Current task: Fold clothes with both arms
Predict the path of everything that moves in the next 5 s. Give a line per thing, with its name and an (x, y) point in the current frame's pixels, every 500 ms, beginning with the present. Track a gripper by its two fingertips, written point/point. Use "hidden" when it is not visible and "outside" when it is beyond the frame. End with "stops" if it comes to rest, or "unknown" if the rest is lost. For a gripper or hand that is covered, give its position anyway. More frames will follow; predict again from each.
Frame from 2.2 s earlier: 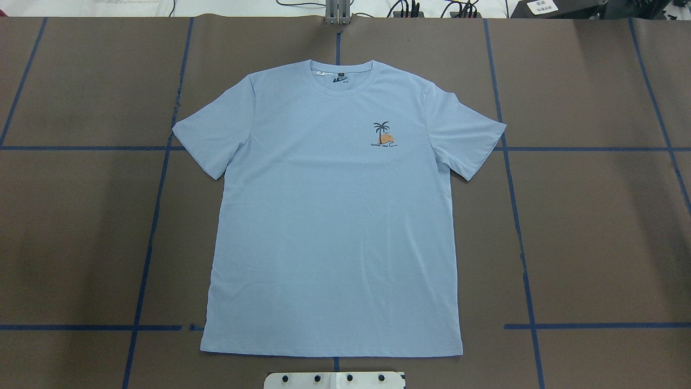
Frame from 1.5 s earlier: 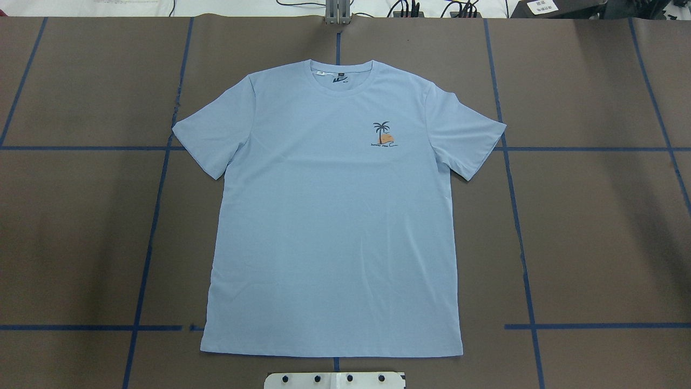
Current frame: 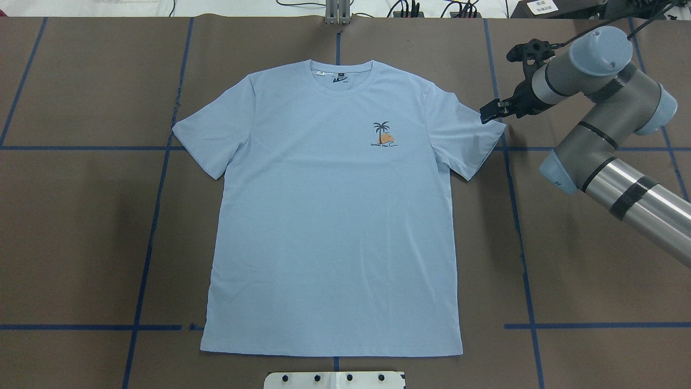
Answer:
robot's left gripper: outside outside outside outside outside outside outside outside/(14, 53) (73, 74)/(110, 72) (136, 108)/(172, 102) (152, 116)/(187, 110)
robot's right gripper: (483, 120)/(515, 115) (482, 129)/(511, 123) (489, 127)/(497, 126) (484, 120)/(485, 120) (439, 123)/(440, 123) (384, 97)/(384, 97) (368, 93)/(382, 92) (361, 91)/(398, 90) (403, 87)/(444, 89) (443, 83)/(485, 85) (448, 85)/(490, 87)

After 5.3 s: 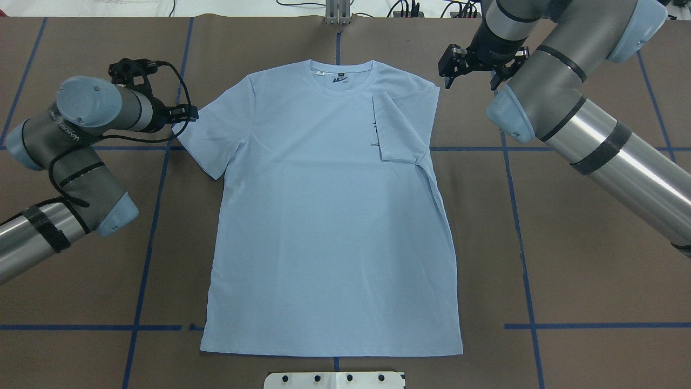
robot's left gripper: (159, 123)/(192, 118) (163, 125)/(192, 121) (165, 128)/(190, 125) (171, 129)/(188, 126) (183, 125)/(184, 125) (228, 114)/(228, 114) (301, 109)/(302, 109) (298, 122)/(319, 116) (269, 131)/(305, 123) (200, 160)/(239, 160) (153, 181)/(194, 183)
robot's right gripper: (448, 86)/(489, 87) (447, 86)/(489, 87) (447, 86)/(489, 87) (447, 86)/(489, 87) (448, 86)/(490, 87) (450, 86)/(492, 87) (452, 87)/(493, 88) (453, 91)/(494, 92) (453, 110)/(494, 112) (443, 184)/(486, 188) (424, 269)/(466, 276)

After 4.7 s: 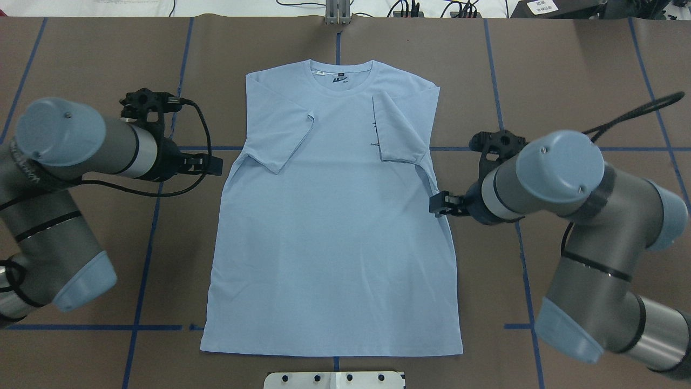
robot's left gripper: (179, 169)/(220, 170) (151, 182)/(193, 184) (156, 181)/(198, 183) (161, 179)/(203, 181) stops
robot's right gripper: (438, 212)/(481, 217) (419, 287)/(461, 294) (419, 312)/(462, 318) (433, 321)/(474, 326) (441, 326)/(470, 330) (454, 329)/(454, 329) (453, 331)/(454, 331) (439, 333)/(468, 337) (433, 336)/(477, 341) (434, 339)/(476, 344) (448, 343)/(458, 345)

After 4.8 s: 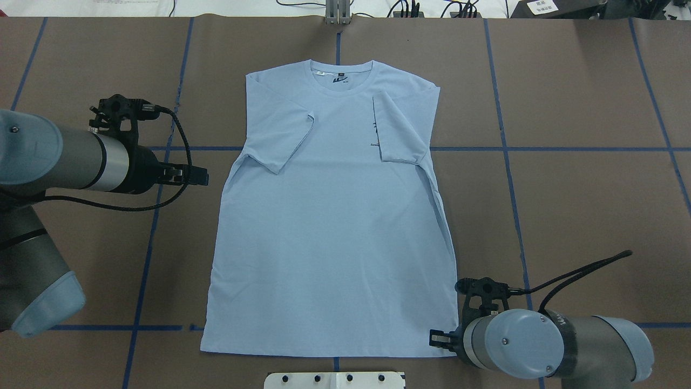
robot's left gripper: (164, 177)/(206, 179) (164, 177)/(205, 180) (165, 181)/(207, 181) (200, 262)/(241, 251) (206, 340)/(249, 325) (196, 347)/(239, 333) (194, 348)/(237, 333) (196, 349)/(235, 336) (206, 346)/(229, 339) (209, 346)/(229, 339) (211, 350)/(229, 344)
robot's right gripper: (441, 341)/(467, 345) (452, 344)/(453, 345) (446, 342)/(447, 342) (439, 322)/(440, 322) (435, 315)/(436, 315) (427, 311)/(428, 311) (426, 309)/(427, 309) (426, 307)/(427, 307) stops

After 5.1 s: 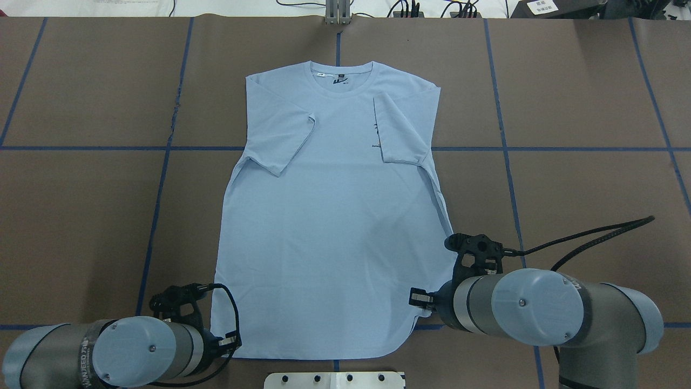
light blue T-shirt: (335, 216) (332, 221) (330, 229) (329, 243) (330, 265) (331, 262) (331, 231) (330, 206) (327, 188) (327, 181) (328, 180)
robot's left gripper: (212, 351)/(228, 346) (223, 360)/(224, 360) (225, 362)/(226, 362) outside outside outside (197, 319)/(199, 319) (209, 243)/(211, 243) (196, 188)/(197, 188) (211, 165)/(212, 165) (217, 150)/(218, 150)
robot's right gripper: (425, 303)/(427, 303) (426, 302)/(427, 302) (430, 299)/(431, 300) (454, 330)/(455, 330) (483, 384)/(485, 384) (481, 350)/(482, 350) (459, 251)/(460, 251) (443, 155)/(444, 155) (429, 111)/(430, 111) (415, 95)/(416, 96) (415, 97)/(416, 97)

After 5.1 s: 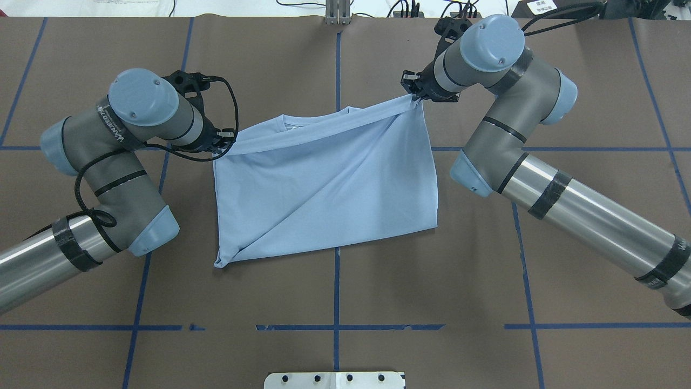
light blue T-shirt: (328, 179) (323, 178) (323, 179) (323, 179) (322, 180) (322, 180) (322, 180) (322, 180) (322, 180) (347, 203) (380, 230)
robot's left gripper: (217, 149)/(218, 149) (209, 137)/(210, 137) (206, 132)/(207, 132) (212, 130)/(214, 129) (200, 131)/(227, 127) (195, 128)/(234, 122) stops
robot's right gripper: (414, 97)/(415, 97) (412, 94)/(413, 94) (411, 92)/(412, 92) (406, 94)/(407, 94) (395, 95)/(415, 101) (396, 113)/(431, 123) (419, 181)/(454, 189) (414, 202)/(446, 208) (419, 206)/(436, 209) (434, 208)/(434, 208) (483, 239)/(483, 239)

